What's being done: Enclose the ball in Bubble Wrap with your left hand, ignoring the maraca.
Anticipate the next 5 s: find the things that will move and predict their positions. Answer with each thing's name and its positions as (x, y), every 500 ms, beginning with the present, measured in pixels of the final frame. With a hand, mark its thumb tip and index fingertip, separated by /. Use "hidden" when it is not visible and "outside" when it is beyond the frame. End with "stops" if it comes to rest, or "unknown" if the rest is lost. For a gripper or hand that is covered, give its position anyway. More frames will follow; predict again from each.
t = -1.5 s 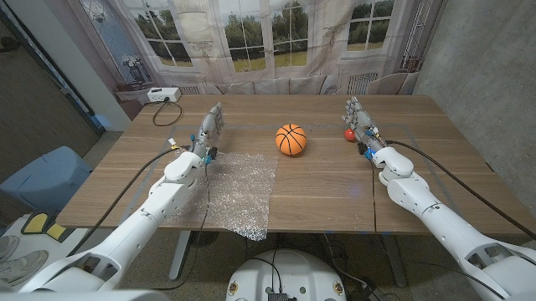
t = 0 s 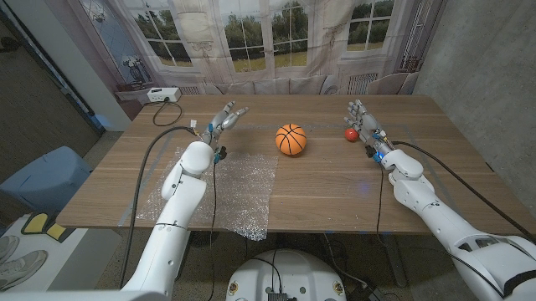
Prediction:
left hand: (248, 109)/(233, 102) (250, 119)/(237, 109) (252, 130)/(241, 116) (255, 140)/(245, 123) (255, 150)/(246, 133) (255, 153)/(245, 140) (255, 153)/(244, 143) (255, 154)/(244, 145) stops
right hand: (346, 120)/(358, 101) (348, 121)/(360, 103) (350, 122)/(362, 105) (353, 123)/(366, 105) (354, 121)/(369, 103) (356, 120)/(372, 102) (358, 119)/(374, 102) (360, 118)/(376, 102) stops

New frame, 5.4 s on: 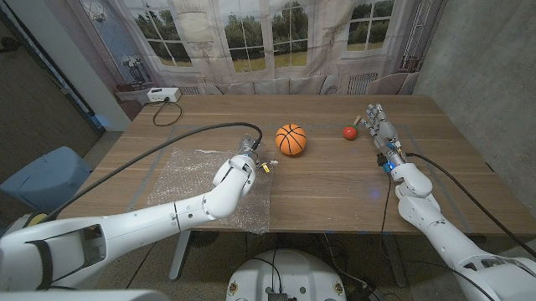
clear bubble wrap sheet: (215, 187) (216, 187) (221, 182) (233, 171) (246, 160) (256, 153) (262, 149) (265, 145) (274, 133) (273, 135) (271, 140)
left hand: (255, 151)/(250, 147) (258, 150)/(253, 146) (258, 143)/(254, 138) (258, 128)/(254, 119) (260, 113)/(254, 99) (268, 106)/(260, 92) (277, 106)/(271, 94) (278, 104)/(274, 94) (281, 93)/(277, 84) (290, 98)/(286, 85) (297, 102)/(292, 84)

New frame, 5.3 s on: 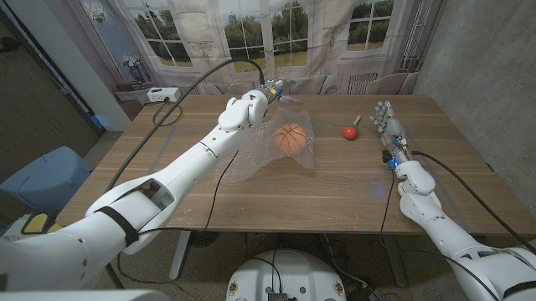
small orange basketball: (291, 138) (290, 139) (291, 139) (291, 139) (292, 140) (297, 141) (298, 142) (296, 143) (295, 138) (295, 125) (297, 107)
clear bubble wrap sheet: (270, 145) (271, 146) (271, 147) (271, 148) (271, 149) (276, 153) (278, 153) (278, 152) (277, 147) (279, 138) (287, 121)
left hand: (301, 103)/(295, 82) (301, 115)/(290, 90) (300, 125)/(291, 101) (300, 135)/(293, 111) (300, 145)/(294, 121) (304, 152)/(299, 127) (304, 156)/(300, 129) (302, 156)/(300, 128) (303, 149)/(298, 123) (306, 137)/(295, 110) (310, 117)/(294, 93)

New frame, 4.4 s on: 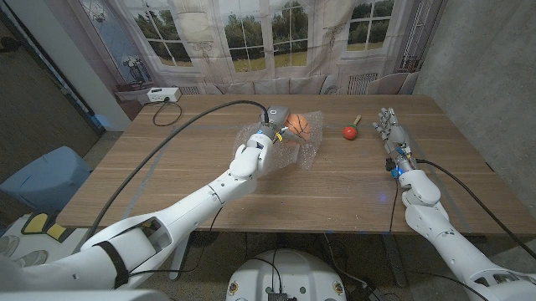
small orange basketball: (295, 129) (296, 111) (299, 94) (303, 79) (307, 65) (310, 51) (312, 48) (311, 54) (310, 64) (307, 72) (304, 81)
clear bubble wrap sheet: (277, 141) (285, 125) (294, 109) (304, 95) (311, 82) (314, 70) (314, 71) (316, 79) (317, 88) (314, 95) (312, 102)
left hand: (305, 140)/(296, 114) (309, 121)/(294, 96) (313, 102)/(291, 80) (317, 83)/(291, 67) (319, 66)/(294, 56) (317, 49)/(295, 46) (312, 43)/(295, 46) (310, 48)/(296, 51) (309, 57)/(296, 58) (308, 67)/(295, 65) (307, 77)/(294, 72)
right hand: (374, 125)/(390, 108) (368, 125)/(384, 108) (361, 125)/(379, 109) (356, 126)/(373, 109) (354, 122)/(362, 110) (358, 110)/(348, 115) (354, 108)/(343, 115) (345, 102)/(328, 111) (343, 97)/(321, 107) (344, 94)/(322, 106) (345, 93)/(323, 106)

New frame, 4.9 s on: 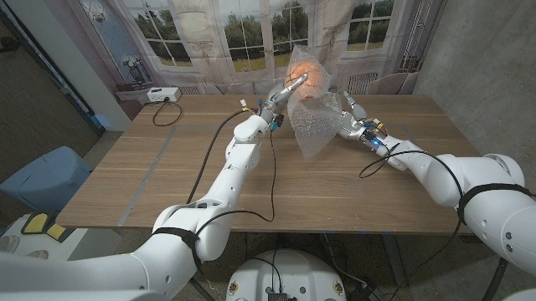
small orange basketball: (305, 79) (302, 88) (300, 96) (297, 105) (293, 116) (289, 129) (287, 138) (285, 140) (283, 137) (282, 134) (283, 126)
clear bubble wrap sheet: (312, 101) (309, 108) (306, 114) (302, 121) (296, 132) (292, 144) (290, 150) (285, 151) (278, 145) (277, 139) (278, 134)
left hand: (307, 75)/(294, 70) (307, 85)/(295, 77) (308, 95)/(295, 83) (308, 105)/(296, 91) (304, 121)/(296, 103) (298, 137)/(295, 118) (294, 148)/(293, 127) (290, 152)/(292, 131) (283, 149)/(292, 129) (280, 146)/(291, 126) (282, 139)/(291, 119)
right hand: (345, 92)/(322, 105) (345, 97)/(325, 111) (344, 102)/(328, 116) (342, 106)/(326, 120) (339, 109)/(321, 124) (337, 111)/(319, 126) (337, 110)/(320, 124) (338, 105)/(321, 119) (338, 100)/(321, 112) stops

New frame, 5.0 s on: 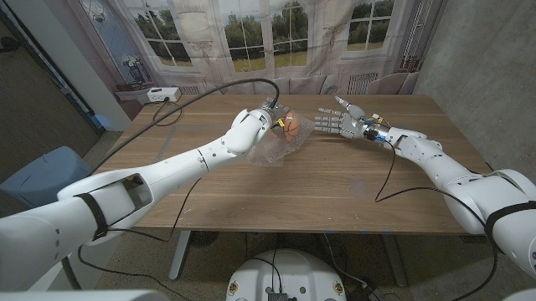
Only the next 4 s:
small orange basketball: (283, 126) (280, 129) (276, 131) stops
clear bubble wrap sheet: (278, 134) (276, 138) (275, 141) stops
left hand: (282, 139)/(291, 119) (281, 141)/(286, 121) (279, 143)/(282, 124) (282, 142)/(281, 124) (286, 141)/(279, 124) (291, 130)/(279, 113) (292, 112)/(282, 93) (295, 86)/(280, 74) (278, 67)/(266, 65)
right hand: (336, 96)/(318, 110) (337, 95)/(319, 108) (338, 94)/(319, 106) (338, 93)/(320, 105) (339, 93)/(321, 104) (339, 93)/(321, 104) (338, 92)/(319, 103) (337, 88)/(318, 98) (340, 77)/(320, 84)

